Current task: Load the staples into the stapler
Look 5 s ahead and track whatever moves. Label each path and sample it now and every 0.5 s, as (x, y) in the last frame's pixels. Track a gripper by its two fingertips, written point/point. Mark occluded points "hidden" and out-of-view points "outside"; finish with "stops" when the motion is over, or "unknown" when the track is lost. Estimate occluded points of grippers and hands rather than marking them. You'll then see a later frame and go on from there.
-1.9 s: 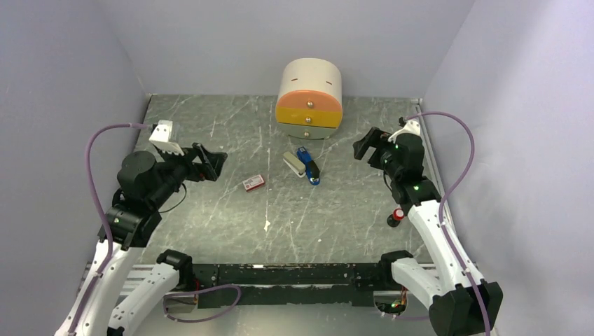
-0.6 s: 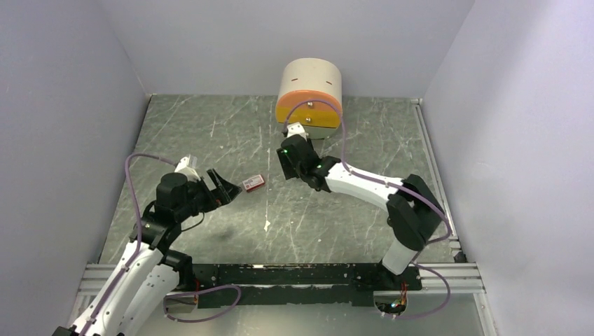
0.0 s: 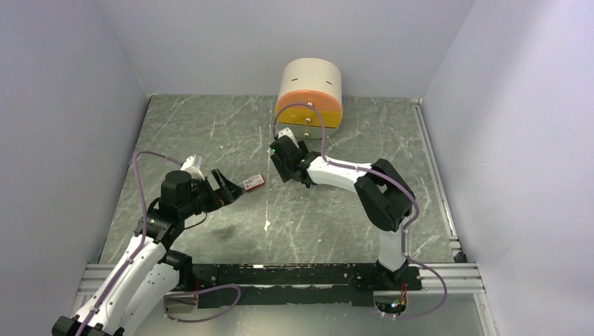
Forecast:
robot's left gripper: (225, 197)/(243, 189) (227, 199)/(245, 191) (245, 215)/(260, 208) (251, 220)/(269, 213) (255, 221)/(272, 215) (255, 221)/(273, 215) (261, 217)/(276, 212) (273, 212)/(281, 211) (278, 214)/(283, 214) stops
robot's right gripper: (289, 172)/(305, 164) (293, 171)/(301, 167) (294, 200)/(301, 197) (293, 206)/(305, 202) (292, 204)/(300, 200) (290, 201)/(298, 197) (287, 199)/(294, 197) (286, 202)/(293, 202) (286, 203)/(293, 203) (288, 202)/(295, 203) (297, 186)/(304, 187)

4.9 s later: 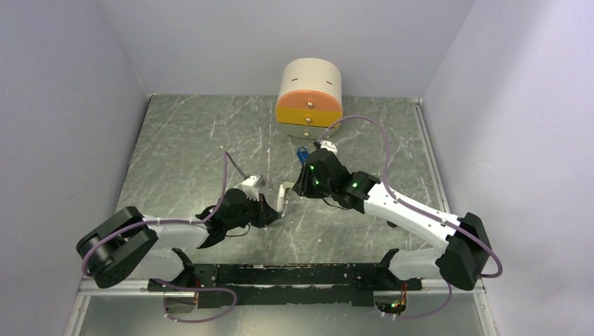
beige stapler: (286, 197) (288, 197) (290, 198) (292, 201) (293, 207) (293, 209) (294, 211) (293, 211) (294, 204) (287, 190) (278, 175)
robot's left gripper: (280, 215)/(280, 215) (281, 216)/(282, 216) (283, 224)/(283, 224) (285, 224)/(285, 224) (289, 225)/(290, 225) (290, 226)/(290, 225) (291, 227)/(292, 227) (291, 227)/(291, 227) (284, 226)/(292, 223) (246, 200)/(258, 196) (213, 189)/(229, 183)
robot's right gripper: (296, 187)/(304, 188) (300, 181)/(307, 182) (298, 176)/(305, 177) (292, 176)/(304, 176) (290, 192)/(311, 192) (295, 200)/(313, 202) (294, 203)/(304, 205) (293, 202)/(300, 203) (293, 198)/(299, 198) (283, 182)/(289, 181) (275, 172)/(280, 171)

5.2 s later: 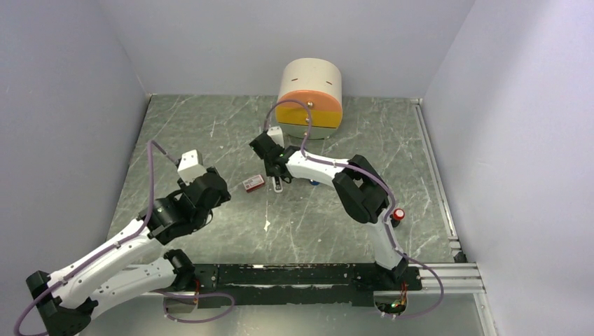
blue stapler: (308, 165) (308, 165) (308, 165) (308, 165) (311, 174) (314, 195) (311, 204) (305, 201) (307, 199) (309, 195) (310, 192)
robot's left gripper: (209, 190)/(225, 184) (207, 192)/(224, 185) (214, 192)/(231, 186) (224, 191)/(248, 185) (237, 192)/(258, 190) (261, 208)/(279, 207) (286, 220)/(300, 220) (299, 219)/(301, 219) (299, 219)/(300, 219) (298, 228)/(299, 228) (298, 228)/(299, 228)
robot's right gripper: (273, 169)/(279, 168) (268, 171)/(284, 168) (303, 157)/(323, 157) (307, 173)/(324, 168) (312, 174)/(318, 173) (316, 205)/(323, 205) (312, 211)/(317, 214) (306, 209)/(311, 212) (315, 200)/(322, 202) (326, 170)/(332, 172) (322, 162)/(329, 164)

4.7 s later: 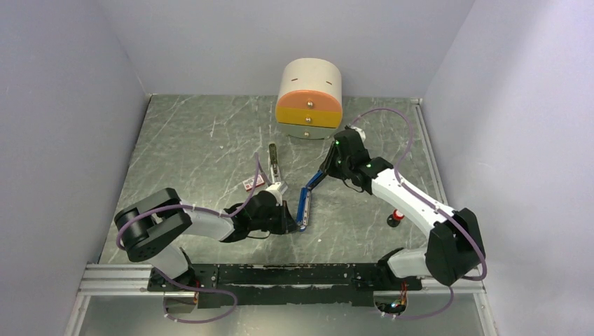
blue stapler: (310, 193) (309, 190) (309, 190) (308, 196) (307, 203) (305, 204) (302, 198) (303, 181) (304, 168) (305, 163) (305, 161)
robot's left gripper: (298, 228)/(299, 228) (298, 228)/(299, 228) (299, 229)/(300, 229) (300, 228)/(300, 228) (300, 228)/(301, 228) (299, 228)/(300, 228) (288, 227)/(298, 226) (253, 212)/(272, 210) (234, 205)/(255, 202) stops
robot's right gripper: (323, 167)/(330, 169) (319, 159)/(326, 161) (314, 160)/(325, 161) (308, 174)/(327, 177) (305, 191)/(317, 193) (304, 194)/(309, 194) (301, 190)/(307, 190) (303, 173)/(309, 172) (303, 164)/(308, 162) (299, 163)/(310, 161) (299, 154)/(315, 152)

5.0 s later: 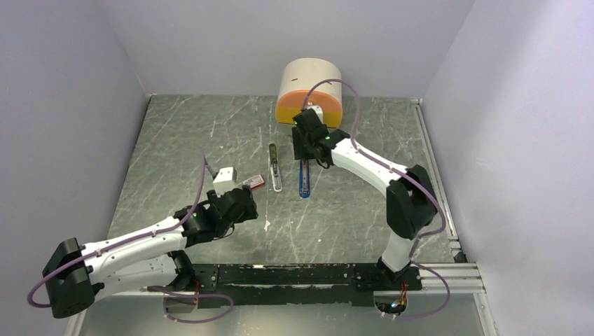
red and white staple box: (253, 183) (253, 183) (253, 183) (253, 183) (255, 188) (258, 198) (259, 200) hidden hidden (262, 197) (262, 201)
robot's left gripper: (233, 206)/(255, 203) (230, 182)/(254, 178) (237, 181)/(249, 178) (249, 173)/(254, 172) (257, 181)/(261, 181) (255, 185)/(264, 185) (212, 183)/(225, 175) (219, 202)/(233, 191) (225, 202)/(237, 193) stops
robot's right gripper: (300, 153)/(316, 151) (307, 159)/(315, 159) (306, 184)/(311, 184) (303, 187)/(308, 187) (302, 187)/(306, 187) (278, 196)/(291, 189) (259, 203)/(265, 186) (258, 212)/(257, 196) (258, 209)/(258, 194) stops

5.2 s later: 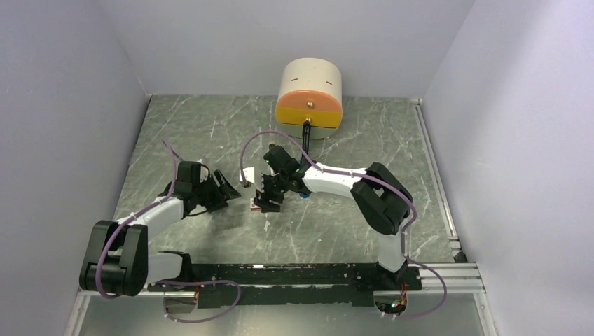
robot's left gripper: (227, 204)/(240, 195) (231, 205)/(241, 198) (246, 206)/(250, 203) (252, 207)/(255, 205) stops
robot's right gripper: (262, 212)/(262, 195) (259, 210)/(258, 197) (259, 211)/(259, 202) (259, 211)/(259, 203) (259, 212)/(259, 203) (254, 216)/(255, 204) (263, 207)/(269, 190) (277, 193)/(292, 187) (275, 206)/(289, 201) (273, 207)/(289, 201) (268, 206)/(285, 200)

